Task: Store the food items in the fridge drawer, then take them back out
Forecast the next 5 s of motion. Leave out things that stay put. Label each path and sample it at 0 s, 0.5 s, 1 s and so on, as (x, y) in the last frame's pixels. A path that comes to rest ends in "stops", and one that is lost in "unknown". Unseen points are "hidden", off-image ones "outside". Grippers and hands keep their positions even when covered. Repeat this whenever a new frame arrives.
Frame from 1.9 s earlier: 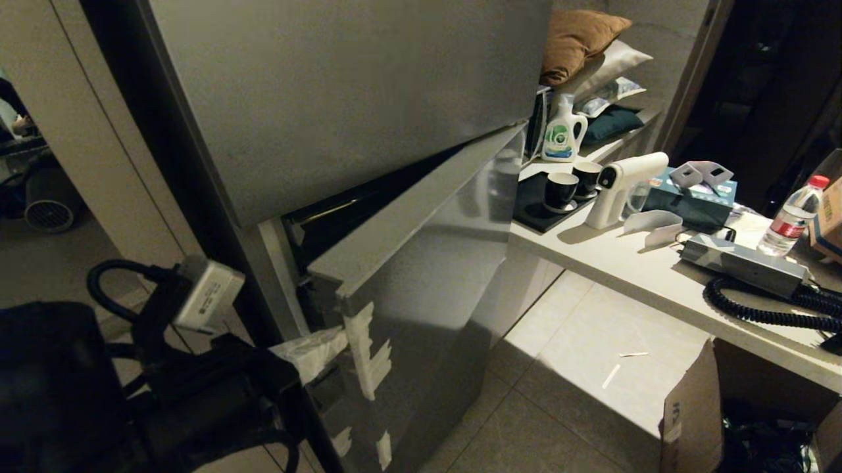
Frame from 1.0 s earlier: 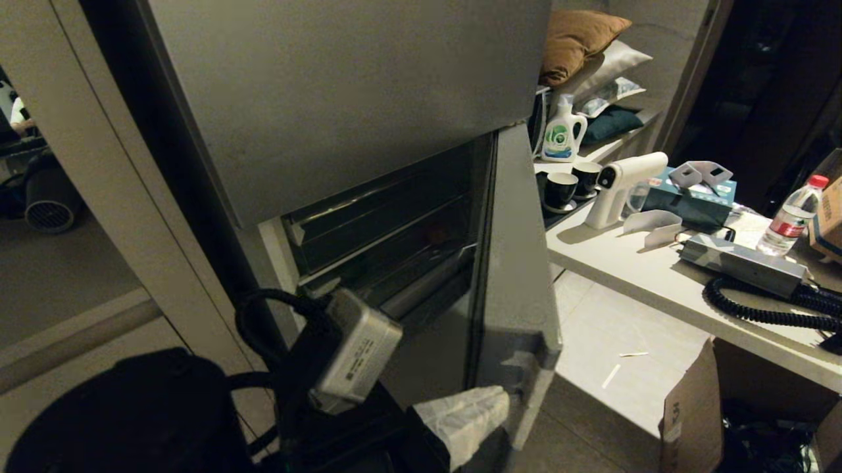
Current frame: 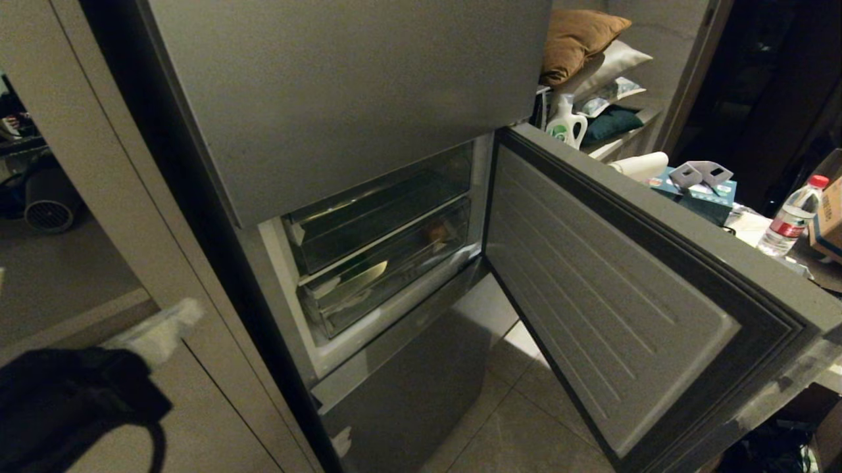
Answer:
grey fridge door: (635, 285) (644, 273) (648, 268) (650, 265) (714, 275) (795, 288) (833, 361) (835, 355) (837, 340) hidden hidden
clear plastic drawer: (387, 269) (387, 269) (388, 269) (390, 268) (479, 271) (590, 276) (699, 301) (708, 297) (717, 283) (728, 263) (737, 244)
green bell pepper: hidden hidden hidden hidden hidden (533, 282) (622, 298) (631, 295) (639, 279) (650, 257) (662, 236)
brown bread roll: (438, 235) (438, 235) (439, 235) (440, 234) (526, 245) (632, 258) (747, 292) (760, 288) (772, 274) (786, 256) (797, 238)
robot's left gripper: (159, 316) outside stops

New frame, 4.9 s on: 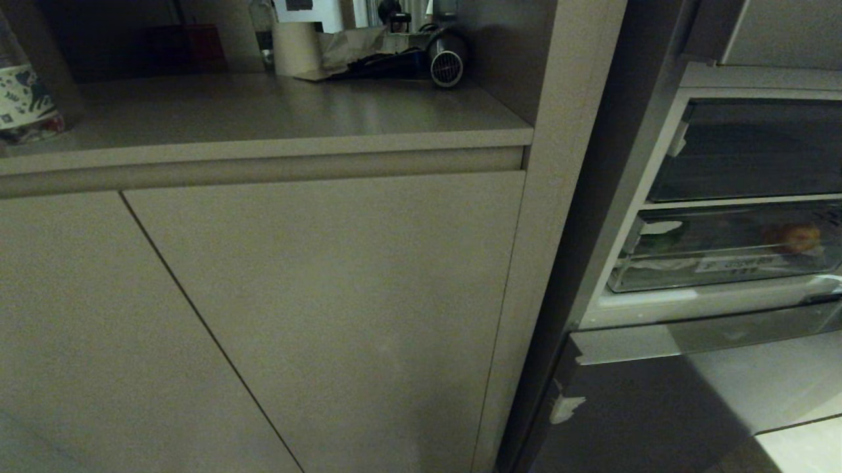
robot's right gripper: outside outside (799, 389) (710, 307) (688, 279) (681, 265) (673, 255) (670, 248) (665, 243) (650, 248) (637, 251)

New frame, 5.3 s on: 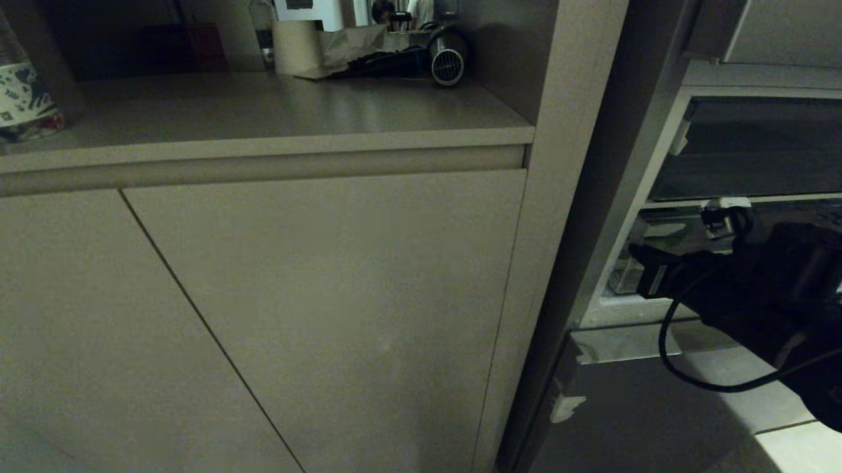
clear plastic drawer: (737, 244) (754, 259) (767, 279) (776, 290) (787, 305) (795, 317) stops
green bell pepper: (662, 236) (686, 248) (727, 276) (741, 288) (768, 312) (787, 330) stops
robot's right gripper: (642, 256) (675, 284) (727, 335) (758, 355) (800, 392) outside outside outside (837, 303) outside outside

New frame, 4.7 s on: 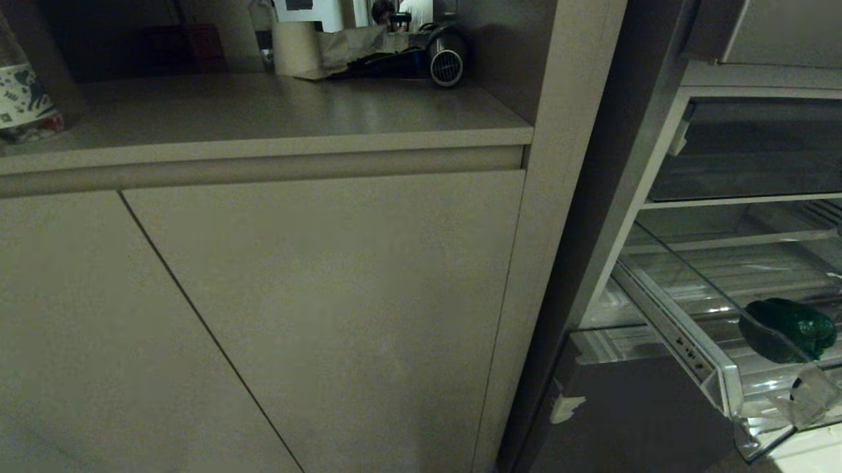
clear plastic drawer: (795, 317) (797, 320) (799, 322) (799, 322) (799, 322) (799, 322) (799, 322) (799, 322) (799, 322) (768, 314) (671, 290)
green bell pepper: (787, 330) (791, 333) (793, 335) (793, 335) (793, 335) (793, 335) (793, 335) (793, 335) (793, 335) (763, 325) (655, 296)

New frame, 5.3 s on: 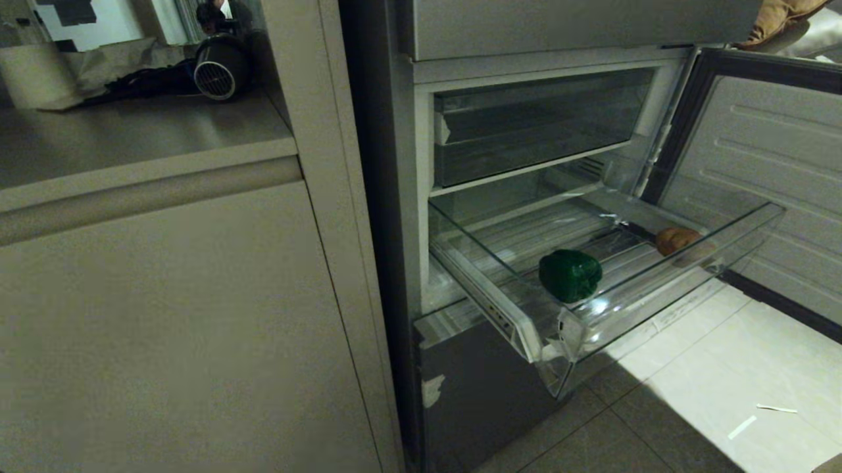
grey fridge door: (770, 177) (770, 178) (783, 187) (791, 191) (791, 191) (784, 218) (773, 257) (767, 278) (766, 281) stops
clear plastic drawer: (596, 272) (598, 274) (614, 294) (625, 309) (625, 309) (615, 326) (602, 351) (595, 364) stops
green bell pepper: (570, 275) (572, 279) (585, 301) (595, 317) (595, 317) (585, 334) (573, 360) (567, 375) stops
brown bread roll: (683, 246) (685, 248) (707, 267) (721, 280) (721, 280) (708, 297) (690, 323) (680, 337) stops
robot's right gripper: outside outside outside outside outside outside outside outside outside outside (742, 345)

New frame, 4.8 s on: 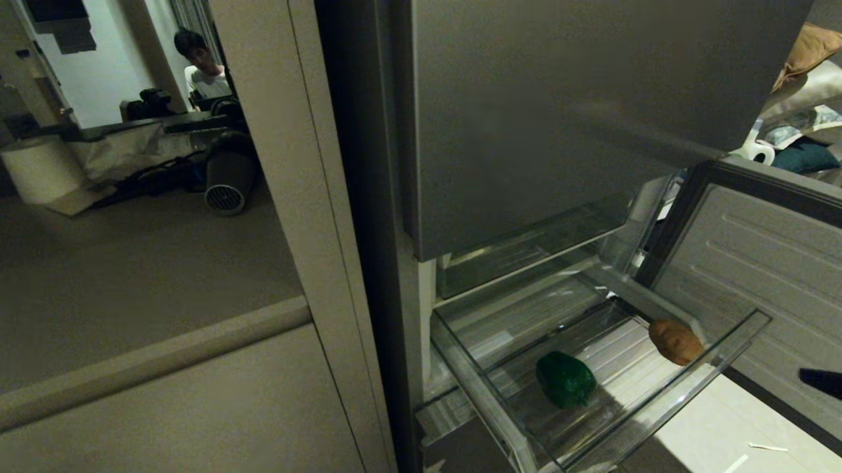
green bell pepper: (566, 380) (566, 380) (566, 380) (566, 380) (566, 380) (566, 380) (566, 379) (568, 378) (578, 372) (642, 358) (705, 343)
robot's right gripper: (823, 381) (659, 334) (593, 332) (574, 340) (569, 357) (567, 368) (566, 376) (566, 378) (571, 367) (604, 335) (661, 336)

